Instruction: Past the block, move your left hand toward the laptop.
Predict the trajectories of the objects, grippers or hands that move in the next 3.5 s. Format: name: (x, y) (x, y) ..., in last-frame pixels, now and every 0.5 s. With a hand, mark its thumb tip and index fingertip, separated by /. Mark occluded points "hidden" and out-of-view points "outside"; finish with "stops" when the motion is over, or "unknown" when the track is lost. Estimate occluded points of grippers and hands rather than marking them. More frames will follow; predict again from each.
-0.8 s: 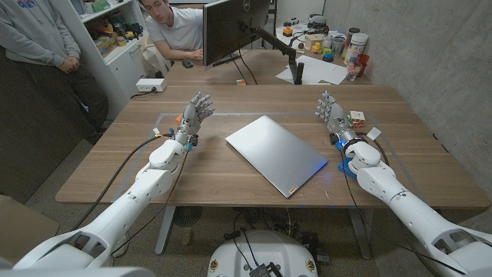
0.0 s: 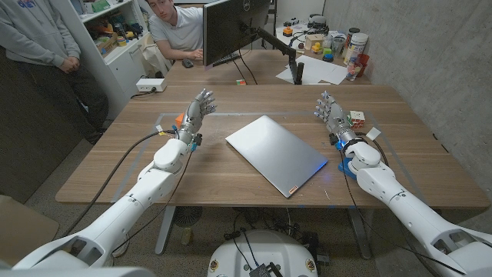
left robot hand: (215, 109)/(212, 92) (224, 99)/(229, 83) (255, 95)/(251, 83) (276, 102)/(269, 92) (281, 117)/(274, 107) (281, 128)/(273, 118) (280, 134)/(272, 124) (280, 133)/(273, 124)

